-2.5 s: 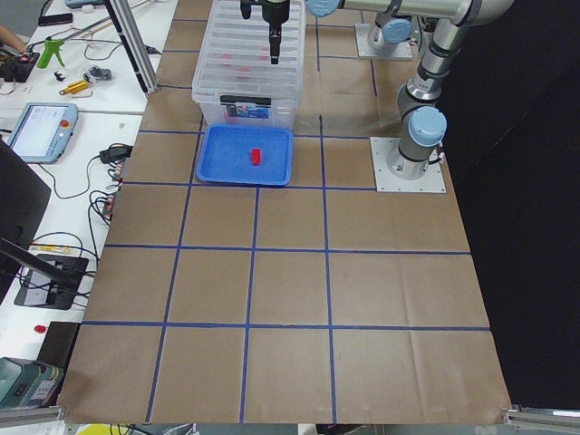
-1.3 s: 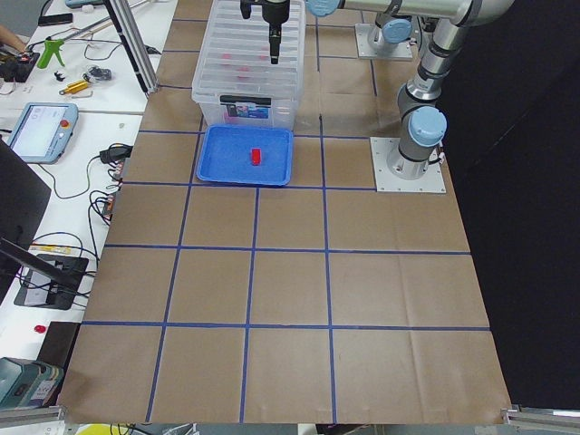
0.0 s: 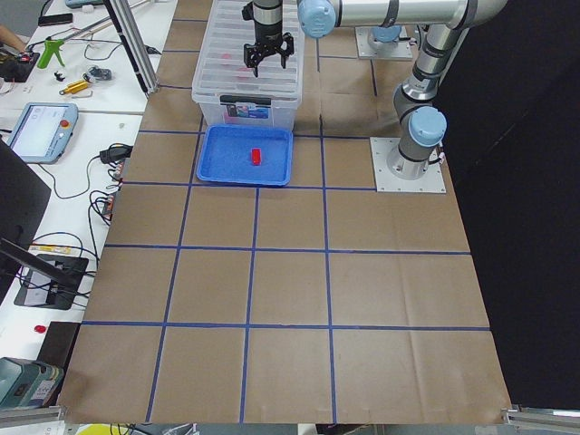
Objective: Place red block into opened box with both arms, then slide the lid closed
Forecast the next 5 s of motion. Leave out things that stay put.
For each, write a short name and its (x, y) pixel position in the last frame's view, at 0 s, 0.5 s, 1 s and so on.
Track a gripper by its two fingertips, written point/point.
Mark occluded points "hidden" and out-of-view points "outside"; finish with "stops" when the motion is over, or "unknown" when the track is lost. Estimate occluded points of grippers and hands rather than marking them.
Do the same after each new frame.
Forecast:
red block: (256, 157) (256, 157) (256, 157) (256, 157) (256, 157) (256, 157) (256, 157) (255, 139) (255, 120) (255, 102) (258, 87)
clear ribbed plastic lid: (252, 43) (252, 43) (253, 42) (254, 38) (255, 32) (256, 28) (256, 24) (257, 22) stops
black two-finger gripper: (256, 77)/(284, 68) (253, 81)/(283, 77) (253, 91)/(284, 89) (248, 108)/(278, 106) (240, 126)/(269, 125) (243, 142)/(269, 141) (246, 158)/(269, 157) (247, 141)/(266, 140) (248, 122)/(263, 121) (250, 104)/(262, 103) (253, 89)/(264, 88)

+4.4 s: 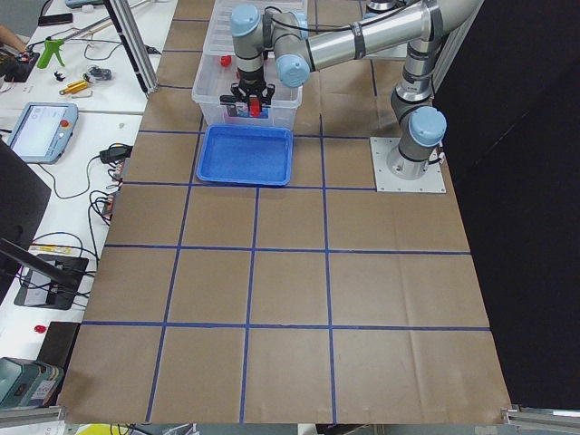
red block: (255, 106) (257, 91) (259, 86) hidden hidden hidden hidden hidden hidden hidden hidden
black two-finger gripper: (249, 108)/(261, 107) (252, 93)/(264, 92) (254, 88)/(265, 87) (251, 102)/(262, 101) (247, 102)/(265, 101) (246, 98)/(268, 96) (249, 85)/(270, 79) (253, 71)/(272, 61) (258, 62)/(274, 49) (268, 65)/(275, 54) (277, 67)/(277, 58)

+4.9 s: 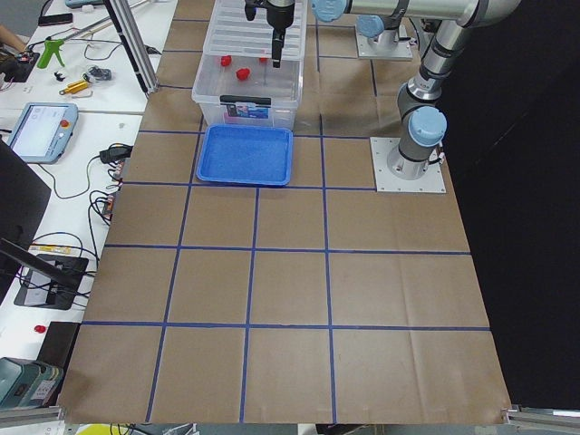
clear ribbed plastic lid: (257, 18) (257, 20) (256, 22) (255, 27) (255, 32) (254, 36) (253, 40) stops

